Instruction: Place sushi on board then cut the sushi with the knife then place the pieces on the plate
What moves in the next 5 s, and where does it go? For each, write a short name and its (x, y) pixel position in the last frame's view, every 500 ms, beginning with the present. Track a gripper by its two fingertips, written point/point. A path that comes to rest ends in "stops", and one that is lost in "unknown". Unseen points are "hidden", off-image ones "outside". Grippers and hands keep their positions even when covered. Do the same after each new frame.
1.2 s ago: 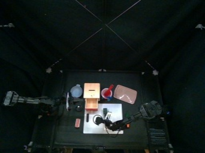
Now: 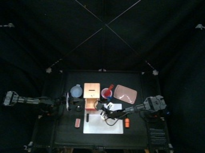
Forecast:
dark green sushi roll: (106, 113) hidden hidden hidden hidden hidden hidden hidden (104, 119) stops
right gripper: (103, 114)/(109, 110) (104, 114)/(108, 111) (104, 114)/(108, 112) (103, 115)/(107, 113) (102, 117)/(106, 115) (102, 119)/(106, 117) (102, 119)/(106, 117) (102, 119)/(106, 118) (106, 119)/(108, 115) (116, 110)/(113, 106) (121, 96)/(119, 93)

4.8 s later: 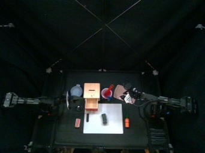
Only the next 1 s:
left gripper: (82, 97)/(82, 99) (82, 95)/(82, 96) (80, 93)/(82, 95)
right gripper: (122, 100)/(119, 96) (120, 90)/(117, 88) (113, 88)/(110, 86)

